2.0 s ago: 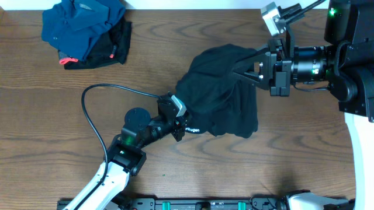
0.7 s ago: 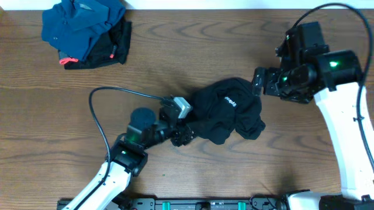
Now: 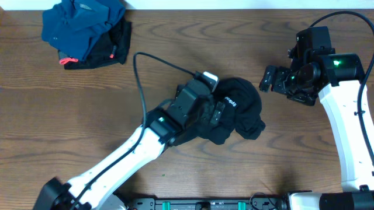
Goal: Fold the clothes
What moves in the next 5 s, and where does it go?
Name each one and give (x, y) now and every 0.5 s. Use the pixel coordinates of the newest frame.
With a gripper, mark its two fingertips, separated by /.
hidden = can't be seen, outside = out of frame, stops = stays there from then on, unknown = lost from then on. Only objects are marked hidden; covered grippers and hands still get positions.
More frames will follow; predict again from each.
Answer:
black shirt with white logos: (213, 111) (213, 111) (213, 111) (213, 111) (213, 111) (213, 111) (212, 110) (203, 106) (195, 104) (190, 104) (189, 103)
robot's left gripper: (196, 90)/(222, 103) (196, 101)/(221, 110) (201, 102)/(205, 104) (152, 80)/(155, 80) (171, 87)/(188, 90) (186, 101)/(204, 105) (192, 102)/(194, 102) (148, 80)/(149, 80) (134, 79)/(135, 79) (130, 81)/(131, 81) (130, 82)/(131, 82)
robot's right gripper: (262, 85)/(292, 95) (261, 83)/(292, 93) (261, 84)/(291, 94) (253, 97)/(281, 107) (252, 101)/(278, 111) (257, 100)/(283, 112) (257, 101)/(283, 113) (251, 102)/(274, 115) (230, 114)/(247, 127) (226, 108)/(242, 121) (226, 111)/(237, 121)

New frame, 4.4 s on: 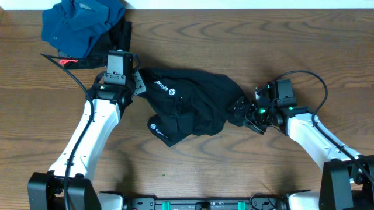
black shirt with white logos: (190, 104) (189, 103) (188, 102) (189, 100) (193, 96) (197, 92) (200, 90) (203, 89) (206, 88) (213, 52) (219, 17)
robot's left gripper: (130, 81)/(131, 81) (130, 82)/(131, 82) (133, 82)/(134, 82) (130, 76)/(132, 76) (121, 77)/(124, 76) (101, 79)/(105, 79) (101, 79)/(104, 78) (107, 77)/(110, 76) (118, 53)/(122, 52) outside outside
robot's right gripper: (227, 110)/(243, 123) (225, 109)/(240, 122) (233, 114)/(233, 114) (239, 85)/(239, 85) (257, 73)/(257, 73) (294, 47)/(294, 47) (312, 50)/(312, 50) (313, 56)/(313, 56) (307, 39)/(307, 39) outside outside

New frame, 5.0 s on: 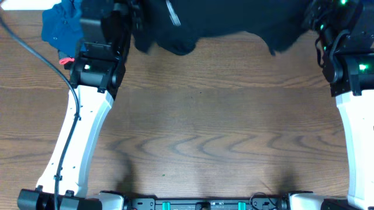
black shirt with white logos: (219, 17) (236, 38) (253, 59) (263, 71) stops
robot's left gripper: outside (131, 64)/(142, 64) (170, 82)/(187, 87) (204, 97)/(222, 105) (225, 92)/(241, 105) (225, 87)/(241, 101) (227, 93)/(231, 97) (227, 95)/(228, 96) stops
robot's right gripper: outside (295, 50)/(311, 54) (287, 62)/(323, 71) (300, 67)/(336, 80) (300, 69)/(336, 82) (300, 71)/(336, 84) (294, 80)/(329, 93) (273, 103)/(299, 121) (280, 112)/(302, 131) (280, 111)/(296, 126) (279, 113)/(291, 124)

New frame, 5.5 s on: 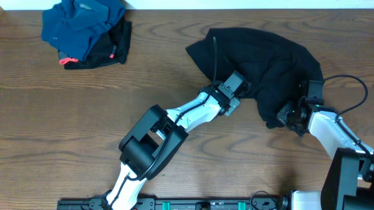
black shirt with white logos: (264, 72) (258, 73) (251, 85) (249, 95) (239, 74) (227, 46) (225, 28) (230, 89) (225, 103) (221, 111) (221, 111)
robot's left gripper: (225, 97)/(226, 97) (217, 89)/(217, 89) (184, 74)/(185, 75) (169, 81)/(169, 81) (170, 70)/(171, 71) outside (124, 28)/(125, 29) (133, 96)/(140, 97) (119, 101)/(153, 102) (141, 96)/(170, 99) (156, 67)/(181, 73)
robot's right gripper: (286, 119)/(286, 119) (307, 101)/(307, 101) (326, 83)/(326, 83) (333, 83)/(333, 83) (331, 61)/(331, 61) outside (338, 15)/(338, 15) (315, 73)/(330, 77) (304, 70)/(341, 80) (302, 58)/(338, 67) (290, 61)/(315, 68)

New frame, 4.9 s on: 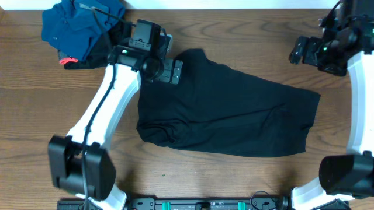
robot's left gripper: (153, 67)/(180, 73) (167, 71)/(174, 73) (182, 78)/(186, 79) (186, 76)/(190, 78) (188, 80)/(191, 81) (189, 76)/(193, 77) (190, 76)/(193, 77) (190, 76)/(194, 77) (190, 76)/(194, 77) (190, 75)/(194, 77) (192, 70)/(195, 71)
robot's right gripper: (291, 57)/(321, 66) (291, 79)/(295, 81) (287, 96)/(289, 97) (287, 101)/(290, 103) (286, 102)/(290, 104) (286, 106)/(289, 108) (290, 105)/(294, 107) (291, 103)/(295, 105) (299, 99)/(302, 101) (300, 103)/(302, 104) (301, 91)/(304, 93)

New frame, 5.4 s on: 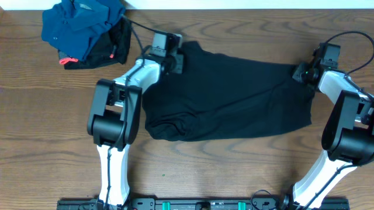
black shirt with white logos: (224, 95) (211, 86) (206, 85) stops
robot's left gripper: (176, 61)/(179, 61) (163, 56)/(166, 56) (149, 54)/(168, 52) (125, 56)/(154, 53) (124, 97)/(153, 92) (141, 119)/(166, 113) (142, 124)/(167, 116) (149, 124)/(161, 120) (151, 123)/(160, 120) (152, 123)/(158, 121) (155, 122)/(156, 122)
robot's right gripper: (298, 75)/(302, 77) (281, 64)/(287, 66) (269, 60)/(292, 68) (284, 59)/(312, 67) (269, 74)/(300, 78) (258, 73)/(288, 75) (254, 78)/(281, 76) (255, 67)/(279, 61) (251, 75)/(270, 71) (253, 74)/(267, 71) (260, 72)/(260, 72)

